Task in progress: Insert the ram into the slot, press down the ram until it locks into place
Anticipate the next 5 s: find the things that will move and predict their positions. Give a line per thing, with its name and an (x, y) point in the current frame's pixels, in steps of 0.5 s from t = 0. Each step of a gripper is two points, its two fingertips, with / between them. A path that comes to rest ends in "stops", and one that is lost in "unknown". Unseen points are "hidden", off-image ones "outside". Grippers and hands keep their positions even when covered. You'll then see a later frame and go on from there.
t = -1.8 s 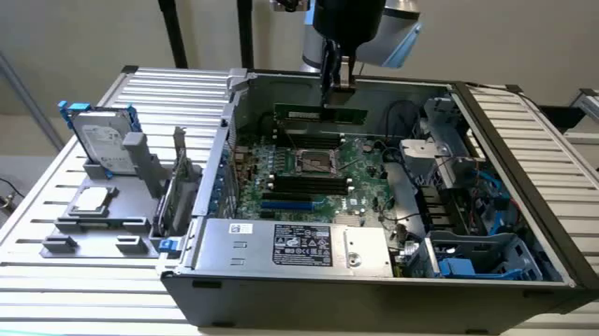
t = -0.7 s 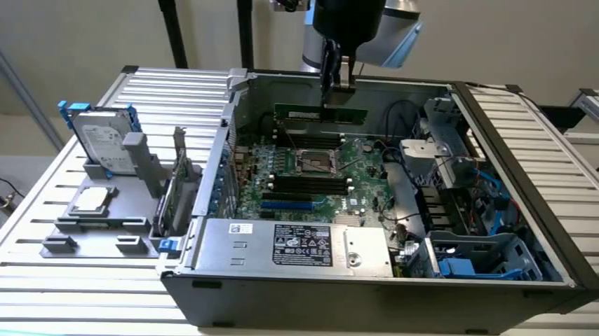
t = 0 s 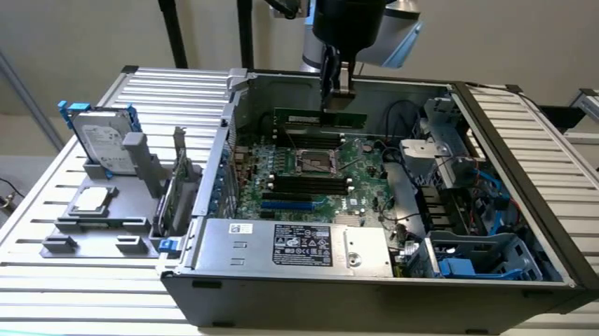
green RAM stick: (320, 119) (320, 125) (319, 131) (318, 137) (317, 142) (316, 146) (316, 150) (315, 154) (315, 157) (315, 161) (315, 164)
gripper: (324, 121)/(324, 122) (323, 127)/(324, 129) (323, 134)/(323, 136) (322, 140)/(322, 141) (320, 144)/(321, 146) (319, 149)/(319, 150) (318, 153)/(318, 154) (319, 157)/(319, 158) (319, 161)/(319, 162) (319, 164)/(319, 166) (318, 168)/(318, 170)

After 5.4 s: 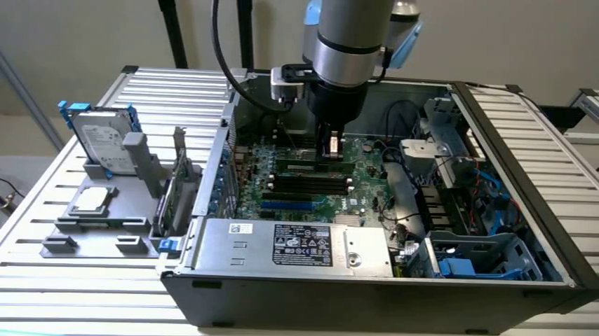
green RAM stick: (314, 167) (314, 171) (313, 174) (312, 176) (312, 178) stops
gripper: (318, 171)/(318, 173) (317, 174)/(318, 176) (317, 178)/(317, 180) (316, 181)/(316, 183) stops

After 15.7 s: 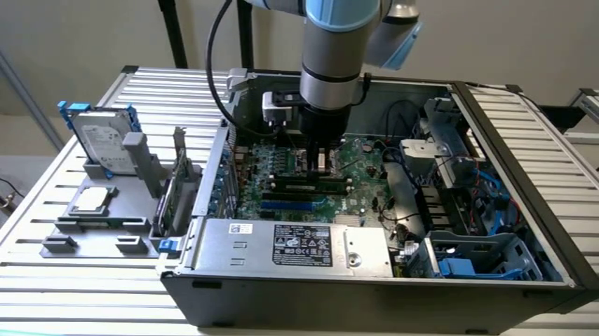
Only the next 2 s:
gripper: (309, 185)/(309, 186) (314, 177)/(314, 178) stops

